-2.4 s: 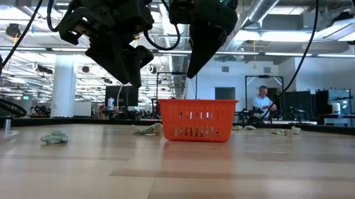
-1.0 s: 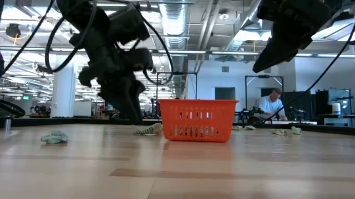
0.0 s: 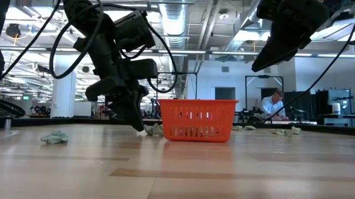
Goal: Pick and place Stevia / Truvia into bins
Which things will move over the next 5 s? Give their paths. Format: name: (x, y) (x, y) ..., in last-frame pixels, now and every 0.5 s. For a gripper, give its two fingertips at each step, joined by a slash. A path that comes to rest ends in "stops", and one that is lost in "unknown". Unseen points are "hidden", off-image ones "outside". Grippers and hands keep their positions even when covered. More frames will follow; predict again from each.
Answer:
green-and-white sweetener packet: (151, 130) (152, 130) (152, 129) (153, 129) (153, 130) (152, 130) (147, 130) (142, 108) (170, 85) (192, 81) (190, 103)
robot's left gripper: (142, 130)/(142, 130) (141, 123)/(140, 123) (155, 124)/(144, 130) (148, 127)/(138, 130) (143, 130)/(146, 126) (151, 132)/(155, 131) (149, 136)/(150, 137) (140, 120)/(140, 120) (181, 57)/(181, 57) (191, 79)/(191, 79) (191, 80)/(189, 79)
robot's right gripper: (254, 68)/(253, 70) (254, 68)/(254, 71) (255, 68)/(254, 71) (255, 69)/(255, 71) (256, 69)/(255, 71) (256, 69)/(255, 72) (256, 70)/(256, 72) (257, 70)/(256, 72) (270, 79)/(269, 82) (312, 84)/(309, 87) outside

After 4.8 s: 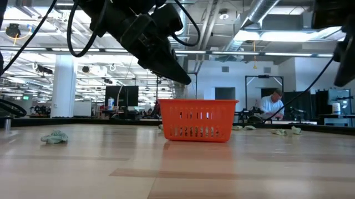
green-and-white sweetener packet: (190, 94) (190, 116) stops
green-and-white sweetener packet: hidden hidden hidden hidden hidden hidden (294, 83) (213, 68) (204, 119) stops
robot's left gripper: (190, 81)/(189, 80) (184, 74)/(182, 72) (174, 74)/(170, 72) (169, 78)/(165, 77) (167, 80)/(162, 79) (150, 90)/(144, 89) (107, 74)/(94, 67) (73, 97)/(47, 95) (77, 119)/(51, 120) (74, 124)/(47, 125) (64, 143)/(41, 145)
robot's right gripper: (344, 78)/(340, 85) outside outside outside outside outside (285, 75)/(284, 75) (212, 59)/(212, 60) (211, 61)/(211, 66) (213, 63)/(214, 68) (215, 64)/(215, 68)

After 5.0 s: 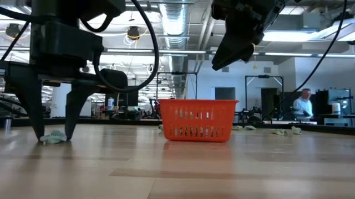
green-and-white sweetener packet: (54, 138) (68, 119) (121, 103) (184, 87) (205, 85) (202, 105) (202, 117) stops
robot's left gripper: (64, 143)/(41, 145) (63, 132)/(61, 132) (135, 92)/(135, 92) (202, 66)/(202, 66) (203, 93)/(202, 93) (200, 94)/(199, 94) (190, 93)/(185, 90) (171, 79)/(167, 73) (157, 75)/(154, 71) (146, 71)/(142, 69) (147, 68)/(144, 66)
robot's right gripper: (215, 64)/(215, 68) (231, 60)/(230, 63) (294, 61)/(293, 63) (353, 65)/(351, 69) outside outside outside outside outside outside outside

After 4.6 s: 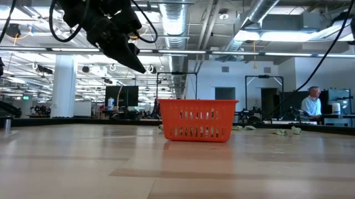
robot's right gripper: outside outside outside outside (236, 64)/(236, 64) (213, 63)/(213, 66) (263, 79)/(265, 79) (278, 109)/(284, 110) (273, 128)/(283, 128) (270, 135)/(278, 134) (253, 113)/(253, 113)

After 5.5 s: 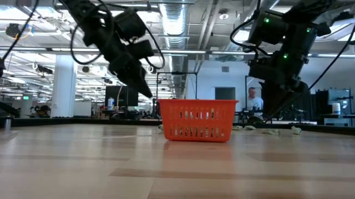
green-and-white sweetener packet: (271, 132) (272, 132) (271, 130) (256, 119) (225, 84) (212, 89) (209, 114) stops
robot's left gripper: (152, 96)/(150, 96) (160, 103)/(158, 103) (159, 104)/(158, 103) (157, 105)/(156, 105) (159, 103)/(159, 103) (161, 121)/(161, 120) (165, 123)/(165, 122) (164, 124)/(164, 125) (165, 132)/(165, 133) (168, 131)/(168, 131) (164, 113)/(164, 113)
robot's right gripper: (265, 115)/(268, 115) (270, 131)/(277, 129) (271, 135)/(274, 134) (261, 125)/(261, 125) (225, 84)/(225, 84) (215, 80)/(215, 82) (216, 80)/(216, 84) (217, 81)/(217, 85) (218, 83)/(218, 86) (220, 85)/(220, 88) (235, 80)/(236, 82)

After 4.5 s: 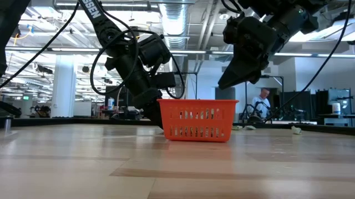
green-and-white sweetener packet: (168, 130) hidden (182, 72) (190, 92) (193, 106) (193, 113) stops
green-and-white sweetener packet: (296, 130) (296, 130) (296, 130) (296, 130) (296, 130) (296, 130) (295, 130) (294, 130) (292, 130) (238, 88) (208, 106)
robot's left gripper: (168, 131)/(168, 131) (164, 113)/(164, 113) (176, 74)/(176, 74) (183, 97)/(183, 97) (183, 100)/(180, 100) (178, 86)/(174, 83) (173, 84)/(169, 81) (167, 89)/(163, 86) (163, 93)/(160, 92) (155, 98)/(154, 98) (171, 88)/(173, 88)
robot's right gripper: (220, 85)/(220, 88) (235, 80)/(236, 82) (256, 85)/(258, 85) (292, 98)/(295, 98) (298, 99)/(304, 100) (290, 108)/(309, 112) (288, 124)/(308, 126) (289, 135)/(304, 136) (289, 133)/(289, 133) (234, 92)/(234, 92) (208, 83)/(209, 86)

